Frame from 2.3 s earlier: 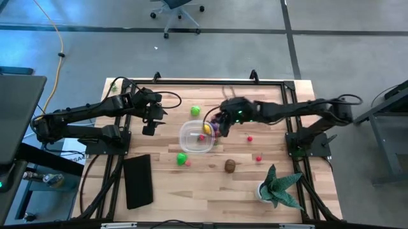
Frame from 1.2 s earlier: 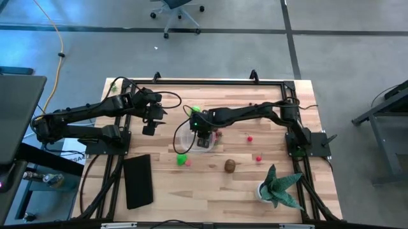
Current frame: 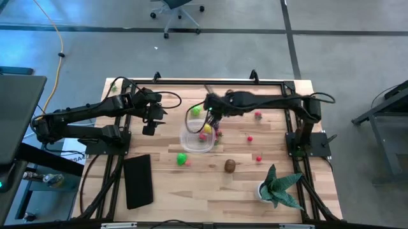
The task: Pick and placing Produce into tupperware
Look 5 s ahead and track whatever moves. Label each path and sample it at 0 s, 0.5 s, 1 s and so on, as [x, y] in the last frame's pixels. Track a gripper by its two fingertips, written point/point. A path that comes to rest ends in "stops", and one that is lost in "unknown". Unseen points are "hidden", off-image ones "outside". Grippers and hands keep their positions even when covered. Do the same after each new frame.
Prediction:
red strawberry: [258, 115] [258, 115] [258, 115] [258, 115] [258, 115] hidden hidden [251, 107] [239, 105] [221, 112] [204, 132]
robot's right gripper: [215, 111]/[219, 106] [239, 108]/[245, 106] [255, 111]/[261, 110] [254, 113]/[262, 111] [253, 116]/[263, 114] [253, 116]/[263, 114] [253, 116]/[259, 115] [254, 116]/[258, 115] [239, 111]/[242, 109] [217, 114]/[218, 111] [204, 136]/[205, 132]

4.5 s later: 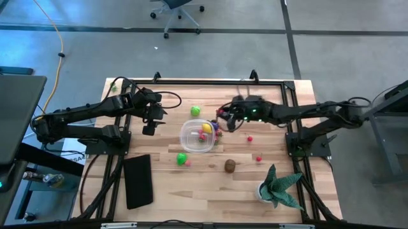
red strawberry: [221, 112] [204, 132] [203, 136] stops
robot's right gripper: [217, 114]/[218, 111] [204, 136]/[205, 132] [205, 137]/[206, 133] [204, 137]/[206, 130] [206, 130]/[209, 124] [233, 127]/[239, 123] [241, 131]/[247, 126] [246, 137]/[252, 134] [247, 140]/[253, 137] stops

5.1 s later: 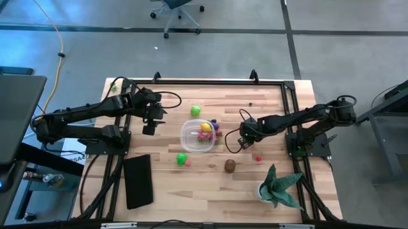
red cherry: hidden hidden [224, 125] [203, 128] hidden hidden [203, 133] stops
robot's right gripper: [247, 140]/[251, 138] [245, 139]/[248, 137] [222, 126]/[225, 123] [206, 130]/[207, 127] [205, 135]/[207, 132] [205, 136]/[207, 130] [218, 114]/[223, 109] [242, 100]/[248, 99] [247, 103]/[253, 104] stops

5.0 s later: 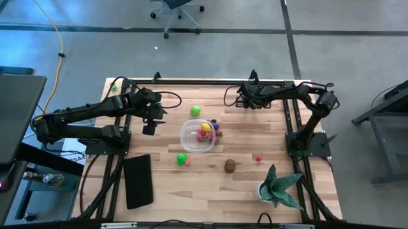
robot's right gripper: [247, 104]/[252, 105] [248, 103]/[251, 103] [246, 104]/[247, 104] [223, 107]/[224, 107] [208, 124]/[209, 123] [204, 134]/[204, 132] [205, 134]/[206, 130] [213, 134]/[216, 129] [226, 154]/[231, 151] [227, 164]/[238, 160] [224, 168]/[237, 165]

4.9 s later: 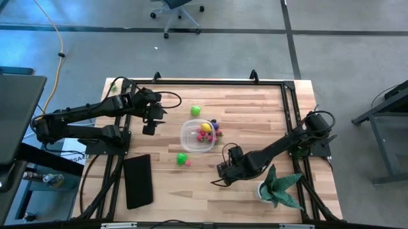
robot's right gripper: [224, 168]/[237, 164] [222, 166]/[235, 164] [224, 166]/[235, 165] [224, 166]/[233, 164] [217, 158]/[225, 152] [200, 136]/[206, 127] [190, 132]/[195, 124] [191, 138]/[193, 129] [191, 138]/[194, 128] [196, 135]/[201, 125] [229, 140]/[240, 133]

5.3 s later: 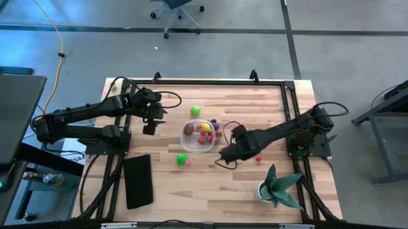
robot's right gripper: [237, 147]/[250, 141] [243, 144]/[255, 140] [254, 159]/[265, 156] [253, 161]/[264, 158] [253, 160]/[261, 158] [256, 161]/[261, 159] [256, 161]/[259, 160] [241, 148]/[244, 146] [207, 130]/[210, 126] [199, 134]/[201, 130] [198, 135]/[200, 130]

